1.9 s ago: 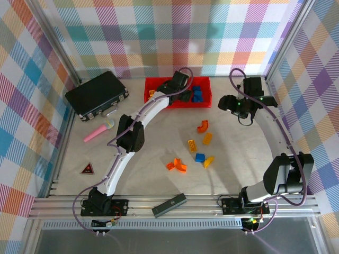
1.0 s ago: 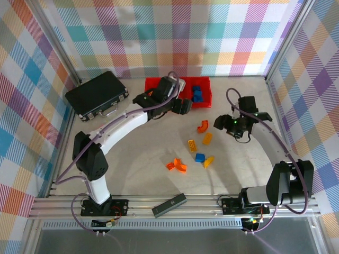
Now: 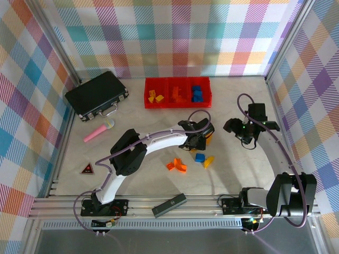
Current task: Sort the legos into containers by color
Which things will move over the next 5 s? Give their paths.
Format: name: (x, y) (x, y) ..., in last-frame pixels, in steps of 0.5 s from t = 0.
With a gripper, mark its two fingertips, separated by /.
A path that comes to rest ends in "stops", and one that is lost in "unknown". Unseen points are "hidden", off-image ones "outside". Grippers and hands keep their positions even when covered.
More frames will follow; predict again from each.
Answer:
yellow eight-stud lego brick: (192, 146) hidden hidden hidden hidden hidden (159, 94) hidden (159, 94) stops
robot's left gripper: (186, 144)/(200, 145) (187, 146)/(196, 147) (188, 145)/(193, 145) (161, 107)/(166, 106) (157, 89)/(162, 88) (153, 84)/(161, 83) (150, 84)/(160, 84) (151, 123)/(164, 123) (165, 157)/(178, 157) (176, 172)/(192, 172) (176, 171)/(192, 171)
robot's right gripper: (227, 128)/(237, 136) (227, 128)/(237, 136) (226, 129)/(236, 137) (213, 134)/(223, 139) (210, 133)/(221, 138) (210, 133)/(221, 138) (210, 133)/(221, 138) (210, 133)/(221, 138) (211, 133)/(223, 138) (220, 129)/(231, 136) (220, 132)/(231, 139)

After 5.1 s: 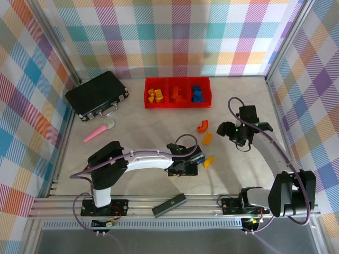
orange curved lego piece: hidden hidden (180, 165) (181, 164) (180, 160) hidden hidden hidden (181, 97) stops
robot's left gripper: (176, 172)/(192, 171) (176, 168)/(189, 168) (174, 163)/(188, 163) (174, 161)/(184, 161) (175, 160)/(182, 160) (163, 122)/(170, 122) (168, 92)/(175, 92) (172, 87)/(181, 88) (162, 85)/(174, 86) (154, 123)/(167, 123) (157, 154)/(169, 156)
robot's right gripper: (220, 132)/(231, 139) (220, 132)/(231, 139) (220, 132)/(231, 139) (220, 132)/(231, 139) (220, 132)/(231, 139) (220, 132)/(231, 139) (219, 133)/(231, 139) (219, 133)/(230, 139) (217, 133)/(228, 139) (208, 135)/(219, 140) (208, 132)/(219, 137)

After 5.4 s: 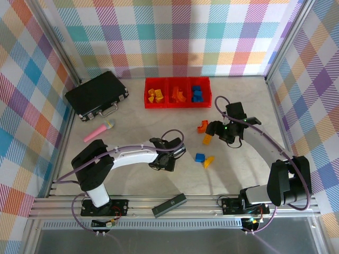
robot's left gripper: (158, 164)/(169, 166) (159, 167)/(167, 168) (165, 155)/(171, 156) (170, 113)/(175, 113) (176, 93)/(181, 94) (170, 86)/(179, 86) (162, 75)/(175, 74) (146, 108)/(159, 107) (139, 120)/(152, 118) stops
robot's right gripper: (208, 132)/(220, 137) (208, 133)/(220, 138) (208, 133)/(220, 138) (208, 132)/(219, 138) (207, 132)/(218, 137) (206, 134)/(218, 139) (197, 142)/(210, 145) (193, 150)/(206, 153) (193, 154)/(205, 157) (192, 154)/(203, 157) (193, 155)/(201, 157)

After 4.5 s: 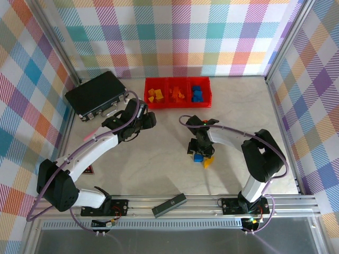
blue square lego: (199, 158) (197, 157) (191, 121) (197, 93) stops
robot's left gripper: (139, 121)/(152, 118) (139, 121)/(151, 118) (136, 121)/(149, 119) (135, 122)/(148, 119) (134, 124)/(147, 121) (146, 130)/(159, 129) (178, 127)/(190, 131) (195, 122)/(204, 129) (196, 125)/(203, 132) (197, 126)/(202, 133) (197, 127)/(200, 131)
robot's right gripper: (192, 154)/(203, 157) (193, 155)/(201, 157) (188, 116)/(195, 117) (196, 86)/(203, 87) (194, 85)/(204, 87) (198, 78)/(210, 81) (217, 111)/(228, 116) (230, 116)/(242, 122) stops

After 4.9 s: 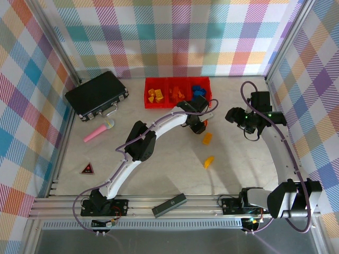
orange arch lego piece: (202, 124) (193, 107) (188, 95) hidden hidden (181, 90) stops
robot's left gripper: (197, 127)/(201, 131) (187, 118)/(192, 122) (187, 93)/(192, 97) (180, 88)/(186, 91) (175, 85)/(186, 89) (185, 90)/(198, 94) (196, 135)/(208, 140) (199, 139)/(210, 145) (203, 138)/(208, 141) (188, 121)/(194, 123) (155, 84)/(161, 85)
robot's right gripper: (229, 118)/(240, 124) (229, 117)/(240, 124) (228, 114)/(239, 122) (228, 115)/(238, 122) (228, 114)/(239, 122) (229, 115)/(239, 123) (232, 116)/(244, 124) (237, 117)/(249, 125) (238, 117)/(250, 126) (235, 119)/(246, 127) (224, 125)/(234, 132)

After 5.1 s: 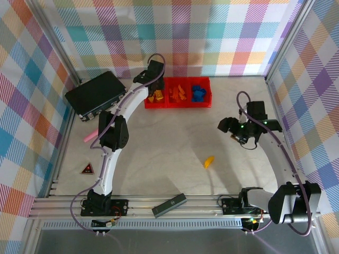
yellow curved lego piece: (209, 162) (209, 162) (209, 162) (209, 162) (209, 162) hidden hidden hidden hidden hidden (155, 88)
robot's left gripper: (153, 83)/(159, 83) (150, 86)/(159, 86) (156, 91)/(169, 93) (188, 136)/(200, 144) (203, 156)/(213, 167) (206, 162)/(209, 166) (196, 144)/(200, 147) (160, 92)/(165, 93) (155, 86)/(160, 87) (147, 86)/(158, 87) (105, 104)/(126, 102)
robot's right gripper: (220, 128)/(231, 136) (211, 142)/(223, 149) (218, 132)/(229, 140) (233, 123)/(243, 133) (234, 121)/(244, 131) (234, 121)/(244, 131) (233, 122)/(243, 131) (224, 126)/(234, 135) (222, 128)/(232, 136) (222, 125)/(234, 133) (231, 119)/(247, 127)

